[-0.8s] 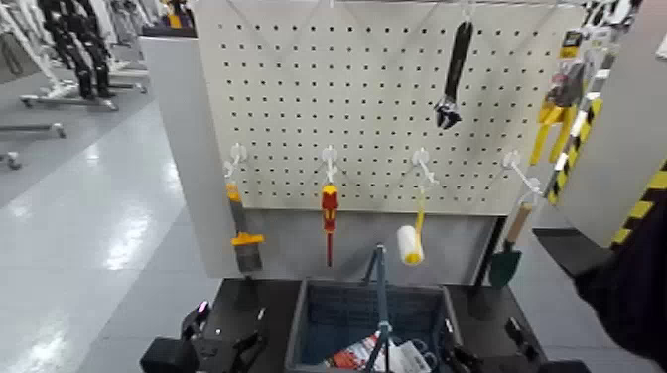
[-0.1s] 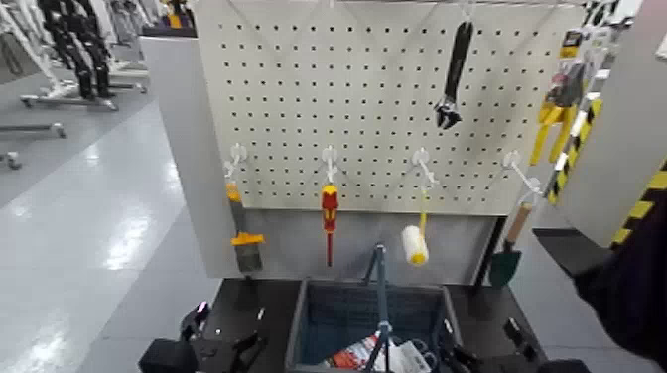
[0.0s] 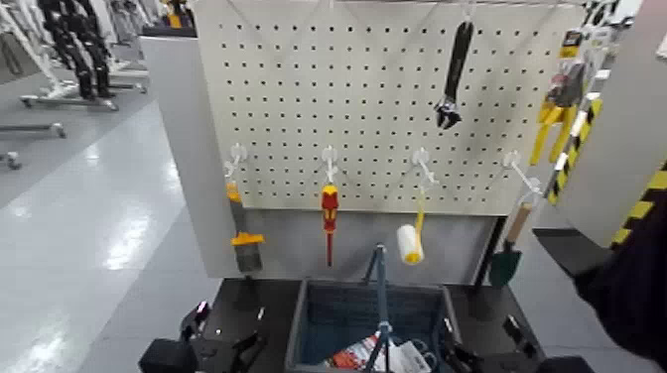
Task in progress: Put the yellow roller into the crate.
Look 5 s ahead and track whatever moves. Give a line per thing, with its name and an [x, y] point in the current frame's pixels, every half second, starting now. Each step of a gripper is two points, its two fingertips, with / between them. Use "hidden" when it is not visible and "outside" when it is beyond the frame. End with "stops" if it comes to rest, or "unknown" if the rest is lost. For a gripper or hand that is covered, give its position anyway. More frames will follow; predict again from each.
robot's right gripper: [444, 329]/[507, 324] [443, 309]/[500, 297] [439, 284]/[490, 267] [430, 267]/[475, 246] [421, 252]/[461, 228] [410, 243]/[446, 217] [410, 226]/[431, 211] [419, 216]/[420, 215] stops

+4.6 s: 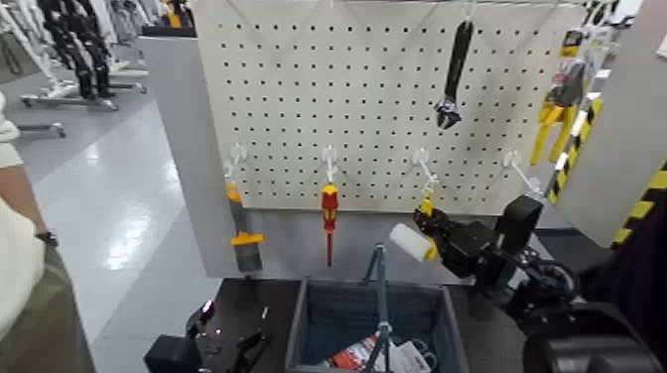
yellow paint roller: [419, 233] [424, 229] [429, 225] [437, 239] [435, 274] [421, 305] [413, 318] [410, 350] hidden hidden hidden
robot's right gripper: [418, 215]/[420, 214] [419, 211]/[420, 211] [426, 203]/[427, 202] [441, 218]/[442, 218] [440, 253]/[441, 252] [422, 286]/[423, 286] [413, 297]/[414, 297] [410, 296]/[428, 292] [421, 295]/[464, 283] [437, 289]/[490, 276] [450, 298]/[512, 292]

